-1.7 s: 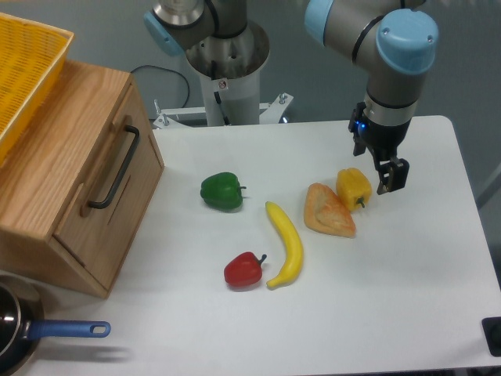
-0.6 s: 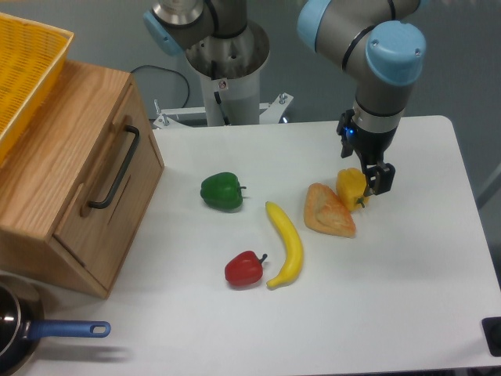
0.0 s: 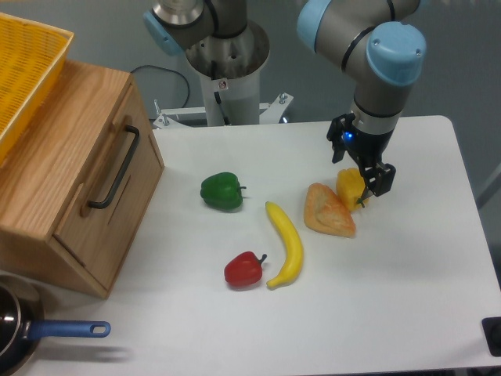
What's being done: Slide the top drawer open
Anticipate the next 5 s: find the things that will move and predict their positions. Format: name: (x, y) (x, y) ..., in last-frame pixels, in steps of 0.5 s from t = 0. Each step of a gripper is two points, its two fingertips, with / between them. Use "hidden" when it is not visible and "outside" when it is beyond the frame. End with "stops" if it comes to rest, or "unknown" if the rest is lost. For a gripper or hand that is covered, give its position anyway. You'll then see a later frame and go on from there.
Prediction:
gripper: (365, 195)/(337, 162) (363, 196)/(329, 167) (344, 201)/(304, 177) (292, 210)/(249, 192) (240, 213)/(195, 198) (212, 206)/(166, 193) (199, 196)/(152, 181) (178, 190)/(131, 172) (173, 187)/(127, 169) (166, 184)/(120, 165) (166, 186)/(119, 166)

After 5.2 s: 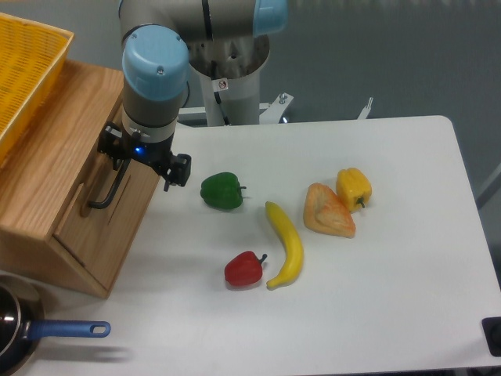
wooden drawer with black handle: (105, 179) (105, 179) (105, 179) (105, 179) (105, 179) (105, 179) (105, 179) (107, 180) (112, 181) (116, 182) (120, 183)
gripper: (165, 186)/(119, 167) (165, 186)/(119, 167) (165, 187)/(119, 168) (165, 187)/(120, 168) (163, 187)/(117, 167) (162, 188)/(117, 168) (164, 192)/(119, 172) (170, 192)/(125, 173) (185, 192)/(140, 174) (196, 193)/(150, 176) (206, 194)/(160, 177)

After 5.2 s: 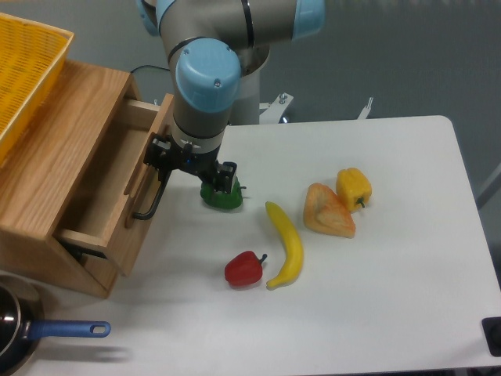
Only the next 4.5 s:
wooden drawer with black handle: (122, 183) (128, 185) (134, 186) (138, 187) (140, 187) stops
gripper: (210, 194)/(164, 177) (223, 195)/(177, 178) (235, 197)/(189, 180) (241, 198)/(195, 182) (255, 197)/(209, 180) (256, 197)/(210, 180) (254, 195)/(208, 178) (252, 192)/(206, 175) (285, 186)/(238, 169) (313, 183)/(272, 158)

